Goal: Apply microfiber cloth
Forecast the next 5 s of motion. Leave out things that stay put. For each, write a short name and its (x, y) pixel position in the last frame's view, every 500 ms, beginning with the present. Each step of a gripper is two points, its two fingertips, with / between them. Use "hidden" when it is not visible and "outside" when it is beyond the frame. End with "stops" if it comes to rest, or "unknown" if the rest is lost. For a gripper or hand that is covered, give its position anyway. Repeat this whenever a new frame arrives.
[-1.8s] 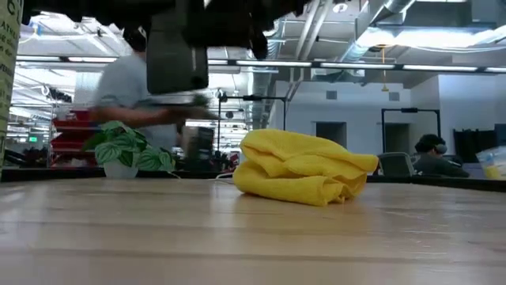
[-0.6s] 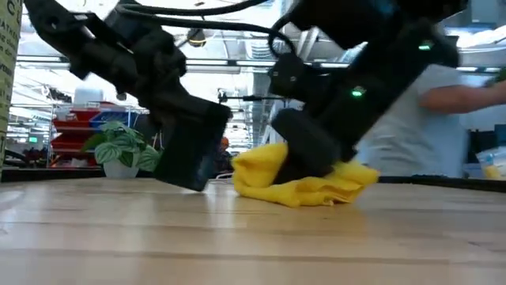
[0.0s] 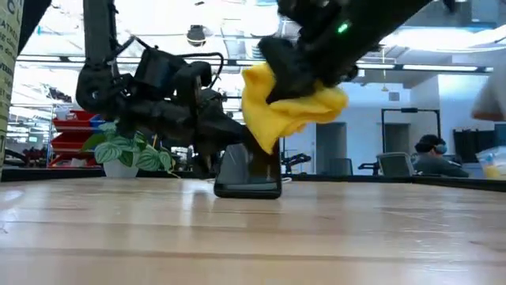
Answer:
yellow microfiber cloth: (289, 103) (288, 139) (277, 147) (265, 154) (284, 143) (342, 118) (369, 152) (378, 166) (382, 176) (358, 143) (287, 113)
left gripper: (253, 137)/(247, 142) (247, 146)/(242, 149) (249, 142)/(243, 146) (251, 138)/(244, 144) (253, 135)/(246, 142) stops
right gripper: (266, 102)/(272, 98) (262, 140)/(268, 138) (253, 150)/(259, 148) (243, 160)/(250, 158) (265, 150)/(272, 148) (323, 123)/(328, 119) (348, 144)/(337, 133) (350, 163)/(343, 155) (347, 182)/(348, 179) (327, 148)/(334, 146) (271, 110)/(278, 106)

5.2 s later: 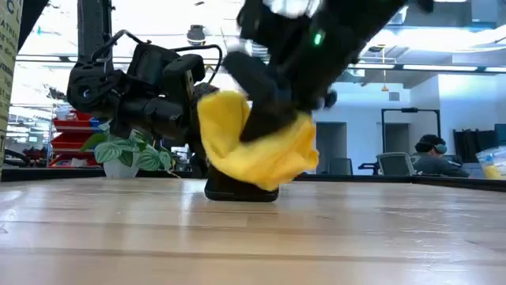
black smartphone: (244, 162) (245, 162) (245, 162) (243, 162) (239, 162) (242, 162) (248, 161) (244, 145) (232, 119) (221, 94) (214, 90)
yellow microfiber cloth: (257, 141) (250, 148) (268, 130) (280, 122) (271, 149) (262, 156) (284, 164) (329, 169) (358, 172) (388, 175) (400, 176)
left gripper: (254, 134)/(247, 141) (255, 135)/(247, 142) (254, 134)/(247, 141) (252, 134)/(246, 141) (249, 135)/(242, 142) (251, 133)/(244, 140) (257, 129)/(250, 136) (254, 110)/(247, 126) (242, 85)/(236, 114) (230, 61)/(225, 102) (229, 55)/(224, 104)
right gripper: (240, 141)/(247, 138) (232, 147)/(239, 145) (252, 127)/(260, 126) (266, 118)/(274, 117) (251, 147)/(259, 144) (243, 156)/(251, 154) (269, 170)/(278, 168) (301, 158)/(303, 153) (305, 124)/(296, 115) (308, 91)/(290, 78) (270, 67)/(244, 25)

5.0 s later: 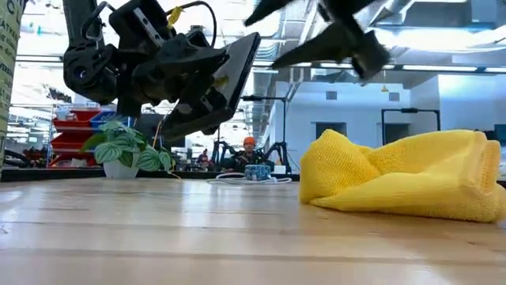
black smartphone: (214, 90) (216, 105) (227, 117) (252, 126) (272, 134) (269, 133) (262, 136) (252, 156) (242, 149) (234, 127) (232, 125)
yellow microfiber cloth: (400, 176) (400, 176) (400, 176) (400, 176) (400, 176) (400, 176) (400, 176) (400, 176) (400, 176) (397, 178) (368, 164)
left gripper: (229, 55)/(224, 104) (235, 73)/(220, 121) (236, 82)/(221, 115) (251, 98)/(241, 114) (262, 114)/(255, 115) (253, 132)/(247, 125) (252, 140)/(245, 134) (236, 167)/(231, 161) (229, 158)/(224, 154) (226, 133)/(220, 132) (226, 131)/(221, 130)
right gripper: (270, 67)/(244, 25) (247, 85)/(221, 65) (263, 100)/(258, 111) (281, 116)/(284, 117) (295, 130)/(304, 123) (292, 130)/(300, 123) (288, 128)/(295, 120) (300, 117)/(296, 109) (323, 113)/(321, 105) (347, 128)/(355, 120) (333, 160)/(344, 156)

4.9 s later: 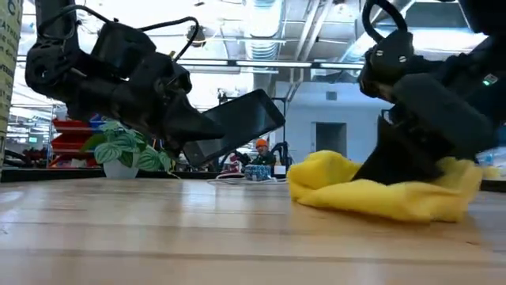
black smartphone: (232, 127) (235, 113) (241, 99) (245, 93) (247, 72) (248, 62) (247, 63) (246, 64) (249, 60) (253, 63) (245, 80)
yellow microfiber cloth: (384, 187) (304, 73) (268, 84) (278, 83) (276, 87) (270, 84) (259, 80) (249, 83) (264, 75) (292, 44) (284, 39)
left gripper: (224, 135)/(218, 133) (236, 116)/(230, 120) (244, 101)/(238, 107) (246, 92)/(241, 98) (248, 71)/(243, 77) (249, 62)/(244, 68) (248, 64)/(242, 69) (246, 65)/(240, 71) (249, 61)/(244, 66) (252, 63)/(246, 69) (248, 83)/(242, 87)
right gripper: (348, 186)/(359, 181) (276, 57)/(284, 55) (244, 75)/(252, 73) (253, 73)/(260, 72) (246, 76)/(254, 74) (240, 70)/(248, 68) (232, 65)/(240, 64) (221, 71)/(229, 69) (238, 63)/(246, 61) (271, 33)/(279, 31) (266, 26)/(274, 24)

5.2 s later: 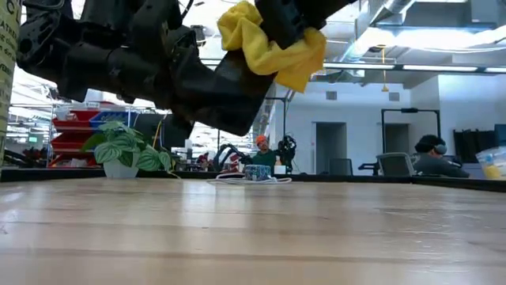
black smartphone: (240, 89) (250, 67) (247, 64) (248, 65) (240, 68) (222, 71) (205, 73) (193, 85) (192, 77) (189, 46) (185, 30)
yellow microfiber cloth: (274, 44) (308, 8) (283, 16) (299, 8) (333, 25) (360, 68) (388, 110) (434, 156) (457, 176) stops
left gripper: (245, 95)/(240, 97) (253, 68)/(246, 73) (252, 67)/(245, 72) (252, 69)/(245, 73) (241, 72)/(235, 76) (224, 75)/(217, 79) (206, 77)/(199, 81) (191, 89)/(185, 95) (189, 79)/(183, 86) (188, 50)/(181, 56) (188, 35)/(182, 43)
right gripper: (256, 28)/(264, 26) (285, 5)/(293, 2) (260, 11)/(268, 9) outside outside outside (368, 119)/(376, 117) (433, 153)/(423, 142) (377, 99)/(367, 72) (247, 29)/(255, 4) (203, 15)/(206, 0)

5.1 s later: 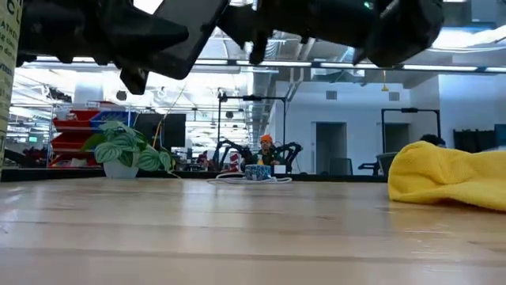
black smartphone: (184, 28) (179, 33) (177, 76) (175, 119) (173, 162) (182, 181) (187, 193) stops
left gripper: (188, 32)/(182, 41) (186, 38)/(178, 49) (177, 67)/(169, 77) (167, 96)/(161, 106) (158, 125)/(152, 134) (156, 124)/(151, 132) (156, 103)/(154, 114) (162, 54)/(163, 73) (157, 37)/(158, 54) (146, 42)/(145, 50) (142, 47)/(141, 51)
right gripper: (198, 13)/(198, 0) (188, 8)/(179, 0) (184, 46)/(180, 42) (180, 84)/(181, 85) (176, 123)/(183, 127) (187, 136)/(200, 149) (226, 126)/(238, 137) (305, 81)/(306, 75) (348, 64)/(349, 51) (368, 66)/(375, 52) (378, 75)/(386, 62)

